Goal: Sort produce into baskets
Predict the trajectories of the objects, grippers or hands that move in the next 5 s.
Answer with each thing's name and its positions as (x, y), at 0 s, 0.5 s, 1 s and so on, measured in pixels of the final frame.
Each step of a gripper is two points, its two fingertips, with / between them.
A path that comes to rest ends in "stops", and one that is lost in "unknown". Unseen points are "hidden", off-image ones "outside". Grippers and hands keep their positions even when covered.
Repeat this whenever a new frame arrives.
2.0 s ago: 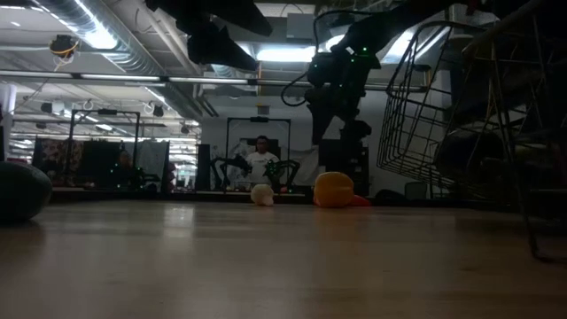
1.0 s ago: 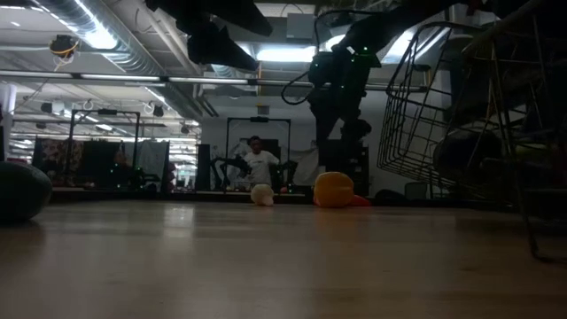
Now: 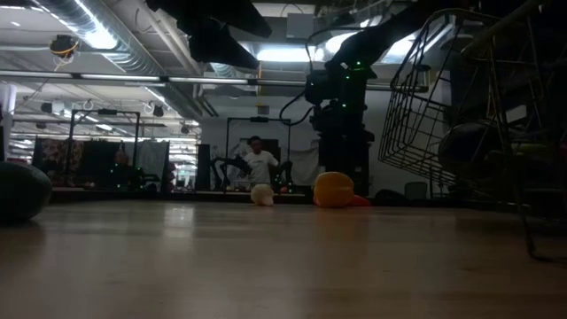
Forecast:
wire basket: (536, 137) (536, 137) (536, 137) (536, 137) (536, 137) (535, 137) (533, 137) (528, 136) (525, 135) (516, 134) (516, 134)
dark eggplant: (470, 149) (470, 149) (470, 150) (472, 148) (472, 148) (474, 147) (476, 144) (477, 141) stops
robot's right gripper: (333, 170)/(352, 172) (317, 155)/(340, 160) (297, 143)/(322, 150) (299, 152)/(328, 160) (289, 127)/(314, 142) (328, 147)/(344, 153) (330, 167)/(345, 170) (331, 178)/(345, 182) (330, 177)/(343, 181) (329, 178)/(339, 180) (338, 178)/(346, 181)

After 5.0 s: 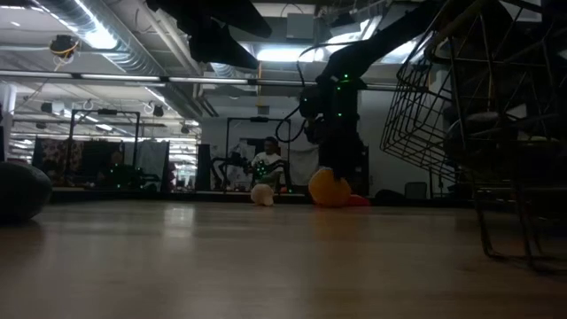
yellow bell pepper: (330, 188) (319, 189) stops
robot's right gripper: (338, 178)/(346, 181) (346, 178)/(354, 181) (346, 174)/(354, 180) (323, 160)/(331, 163) (311, 160)/(321, 163) (312, 163)/(322, 166) (311, 164)/(320, 164) (325, 157)/(332, 157) (307, 158)/(316, 161) (307, 159)/(317, 161) (290, 153)/(306, 155)

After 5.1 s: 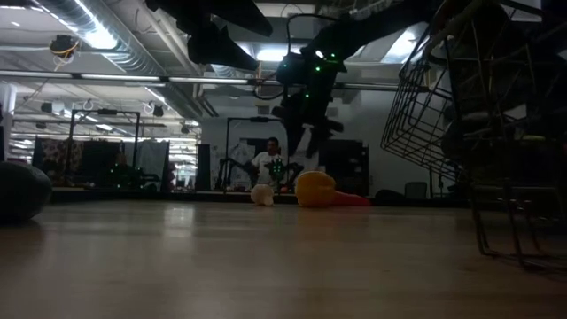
wire basket: (474, 100) (474, 99) (474, 99) (475, 99) (474, 99) (471, 104) (468, 110) (454, 146) (448, 158) stops
dark eggplant: (475, 138) (475, 137) (475, 137) (475, 137) (474, 138) (472, 143) (470, 148) (425, 182) (409, 194) stops
dark green cucumber: (526, 157) (526, 156) (526, 156) (526, 155) (526, 156) (524, 161) (522, 166) (499, 200) (489, 212) stops
robot's right gripper: (291, 154)/(309, 156) (306, 163)/(323, 164) (316, 171)/(329, 169) (323, 171)/(327, 168) (322, 169)/(322, 167) (324, 167)/(321, 167) (322, 133)/(320, 136) (340, 88)/(341, 92) (334, 101)/(339, 109) (322, 145)/(329, 153) (320, 166)/(327, 169)

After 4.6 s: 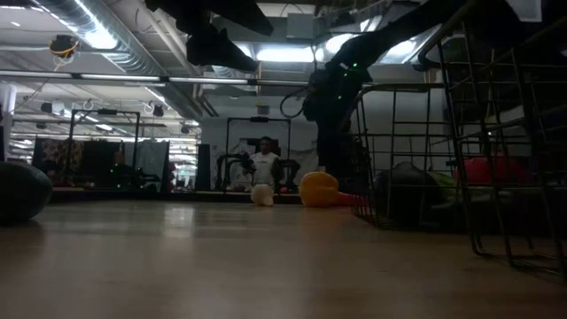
robot's right gripper: (320, 151)/(326, 159) (320, 166)/(326, 169) (328, 163)/(330, 167) (336, 163)/(330, 163) (342, 169)/(331, 169) (335, 171)/(324, 169) (332, 170)/(321, 169) (328, 169)/(318, 168) (342, 172)/(330, 170) (341, 172)/(330, 170) (352, 172)/(347, 171)

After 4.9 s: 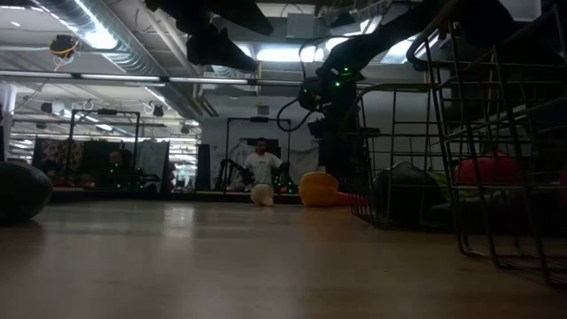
yellow bell pepper: (319, 190) (319, 190) (319, 190) (311, 189) (303, 189) stops
wire basket: (503, 140) (500, 141) (497, 142) (487, 144) (476, 146) stops
red tomato: (565, 190) (562, 191) (559, 191) (548, 193) (536, 194) (532, 195) stops
robot's left gripper: (259, 70)/(273, 36) (259, 70)/(273, 36) (259, 70)/(273, 37) (259, 70)/(273, 37) (259, 70)/(275, 34) (267, 65)/(287, 27) (280, 56)/(301, 17) (273, 97)/(294, 70) (295, 109)/(317, 78) (296, 125)/(324, 100) (287, 165)/(315, 144)
robot's right gripper: (348, 172)/(342, 171) (355, 172)/(354, 172) (342, 178)/(342, 178) (324, 174)/(323, 174) (316, 160)/(316, 160) (333, 94)/(332, 94) (380, 22)/(380, 22) outside outside (420, 35)/(420, 35) (398, 85)/(398, 85)

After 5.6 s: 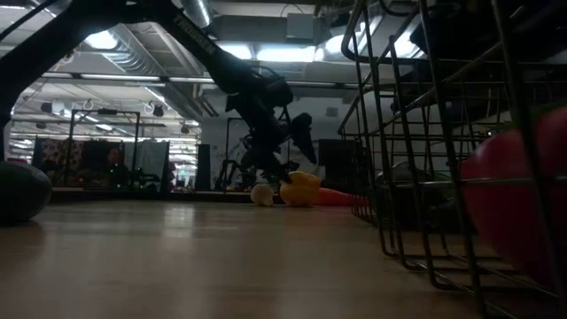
yellow bell pepper: (299, 189) (299, 189) (303, 189) (307, 189) (308, 189) (309, 189) (311, 189) (313, 189) stops
robot's left gripper: (292, 183)/(316, 165) (289, 184)/(312, 166) (284, 188)/(307, 171) (290, 186)/(311, 167) (291, 194)/(312, 175) (286, 195)/(308, 178) (287, 193)/(312, 176) (298, 187)/(322, 165) (296, 191)/(321, 169) (295, 192)/(323, 168) (298, 188)/(325, 164)
robot's right gripper: (393, 109)/(393, 109) (392, 120)/(392, 120) stops

